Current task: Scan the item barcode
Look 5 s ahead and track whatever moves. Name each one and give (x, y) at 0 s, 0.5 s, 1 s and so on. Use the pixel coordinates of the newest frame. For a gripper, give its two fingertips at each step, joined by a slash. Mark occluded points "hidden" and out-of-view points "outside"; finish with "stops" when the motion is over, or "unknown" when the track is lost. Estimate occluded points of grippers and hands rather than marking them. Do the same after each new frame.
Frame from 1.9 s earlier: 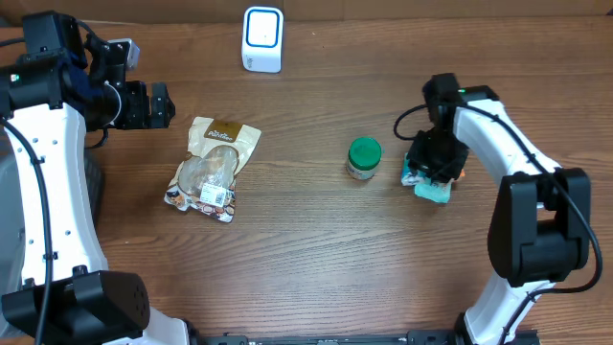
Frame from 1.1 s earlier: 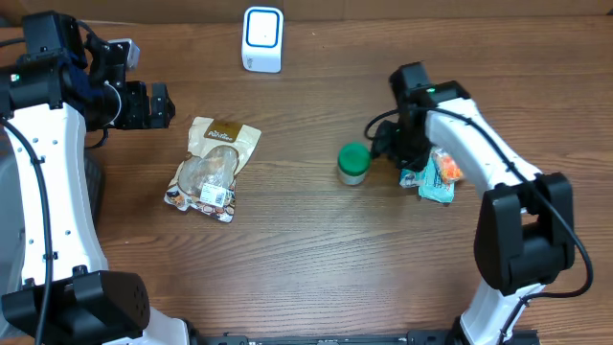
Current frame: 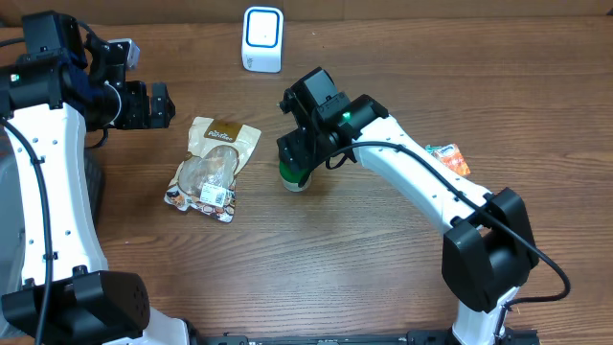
small jar with green lid: (295, 171) (287, 171) (278, 171) (269, 171) hidden hidden (289, 169) (298, 163) stops
robot's right gripper: (287, 158)/(316, 141) (319, 151)/(345, 149) (307, 184)/(333, 182) (277, 195)/(302, 186) (255, 174)/(286, 147) (255, 185)/(280, 158) (265, 172)/(284, 156) (292, 156)/(318, 158) (282, 150)/(324, 159) (275, 171)/(307, 140) (280, 171)/(303, 137)

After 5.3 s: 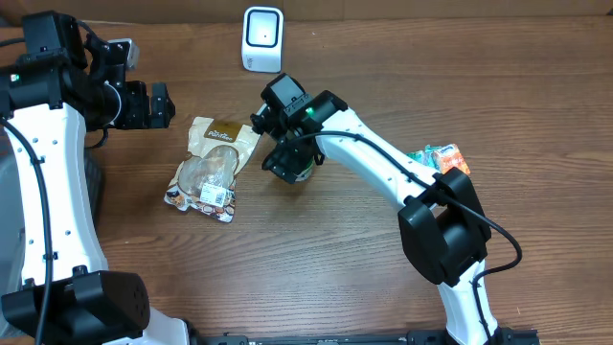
small jar with green lid: (299, 161) (298, 162) (297, 164) (295, 159) (296, 159) (296, 160) (278, 159) (260, 157) hidden hidden hidden
robot's right gripper: (281, 172)/(302, 140) (288, 166)/(305, 147) (288, 157)/(314, 154) (283, 152)/(322, 150) (276, 153)/(312, 138) (280, 163)/(311, 149) (284, 160)/(307, 150) (257, 154)/(278, 140) (300, 101)/(306, 88) (312, 83)/(322, 72) (261, 29)/(280, 5)

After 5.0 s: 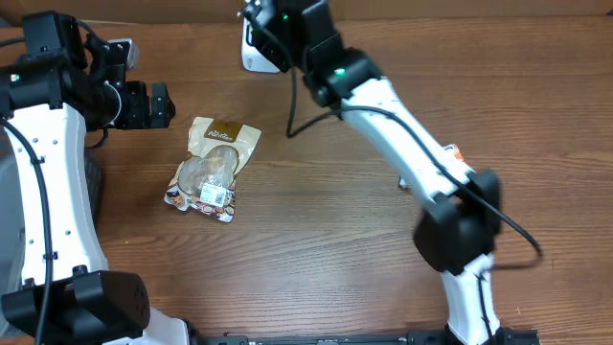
small jar with green lid: hidden hidden (276, 11) (275, 13) (272, 14) (294, 48) (342, 137) (393, 150) (399, 154) stops
robot's right gripper: (261, 29)/(280, 5) (274, 22)/outside (279, 26)/(281, 2) (278, 29)/(278, 5) (273, 32)/(275, 8) (275, 38)/(295, 13) (333, 145)/(358, 136) (390, 144)/(415, 143) (387, 151)/(429, 150) (352, 100)/(393, 107) (257, 118)/(290, 125)

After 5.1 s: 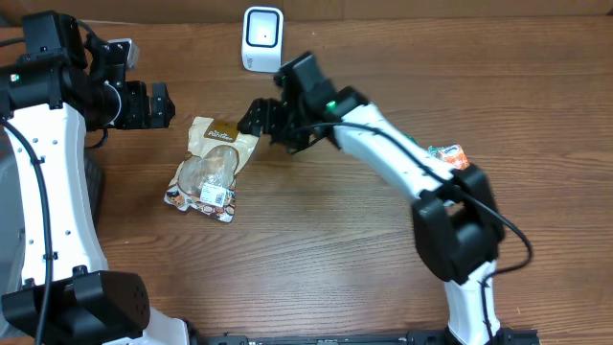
beige and brown snack pouch: (213, 170) (213, 170) (208, 174) (240, 175) (249, 173) (253, 172) (253, 173) (253, 174) (253, 177) stops
robot's right gripper: (246, 127)/(276, 134) (233, 150)/(257, 158) (230, 160)/(239, 161) (261, 155)/(261, 155) (275, 164)/(296, 161) (260, 174)/(264, 173) (252, 173)/(259, 171) (219, 167)/(237, 162) (219, 230)/(236, 223) (303, 185)/(322, 179) (311, 138)/(329, 138)

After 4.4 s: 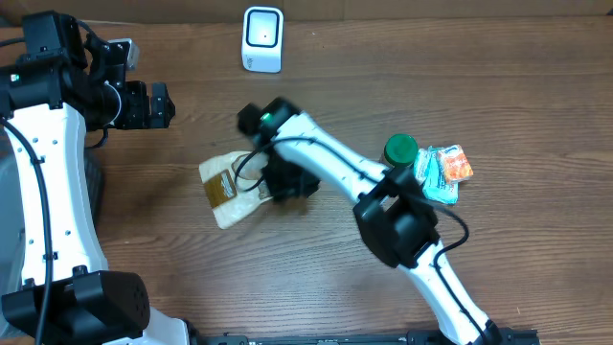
beige and brown snack pouch: (251, 182) (255, 181) (258, 180) (248, 179) (271, 161) (272, 127) (289, 110) (286, 135) (271, 170) (263, 173) (252, 177)
robot's right gripper: (288, 202)/(307, 195) (316, 135)/(335, 135) (281, 165)/(302, 169) (266, 187)/(269, 187) (283, 160)/(283, 160) (287, 136)/(287, 136) (287, 83)/(287, 83) (281, 117)/(281, 117) (279, 168)/(295, 168) (291, 162)/(309, 162) (269, 185)/(274, 185)

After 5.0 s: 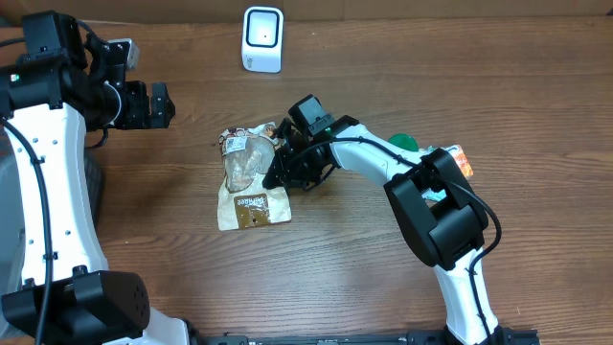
beige and brown snack pouch: (252, 177) (250, 171) (250, 170) (250, 168) (266, 161) (281, 99) (295, 69) (316, 5) (291, 14) (287, 14) (309, 5)
robot's right gripper: (269, 185)/(274, 185) (267, 180)/(268, 180) (282, 146)/(297, 151) (253, 168)/(259, 170) (274, 158)/(274, 158) (292, 103)/(292, 103) (308, 70)/(308, 70) outside (294, 16)/(294, 16) (295, 16)/(295, 16) (303, 4)/(303, 4)

